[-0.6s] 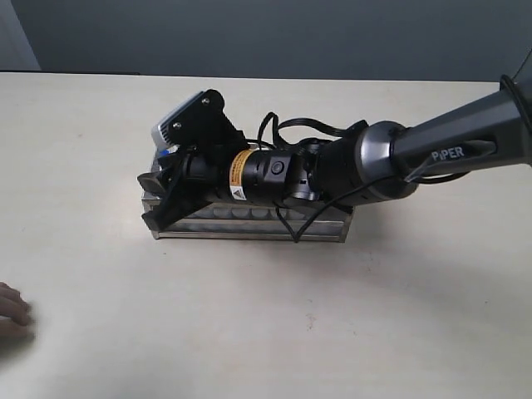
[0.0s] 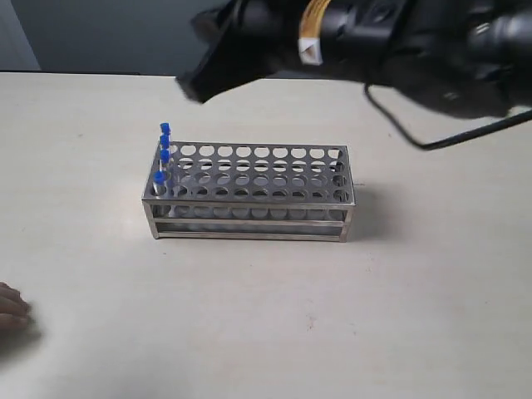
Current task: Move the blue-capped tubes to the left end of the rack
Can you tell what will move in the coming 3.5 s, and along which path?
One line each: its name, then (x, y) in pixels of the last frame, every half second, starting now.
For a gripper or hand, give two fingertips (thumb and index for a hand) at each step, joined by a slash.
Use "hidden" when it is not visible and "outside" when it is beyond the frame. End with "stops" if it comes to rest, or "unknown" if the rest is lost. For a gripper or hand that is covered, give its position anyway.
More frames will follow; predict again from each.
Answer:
human hand: (18, 326)/(28, 318) (14, 334)/(27, 317) (9, 343)/(26, 316) (3, 340)/(23, 329) (3, 348)/(18, 326) (7, 342)/(22, 330) (13, 336)/(26, 316) (18, 330)/(30, 301)
robot's right gripper: (201, 20)/(203, 18) outside outside outside outside outside stops

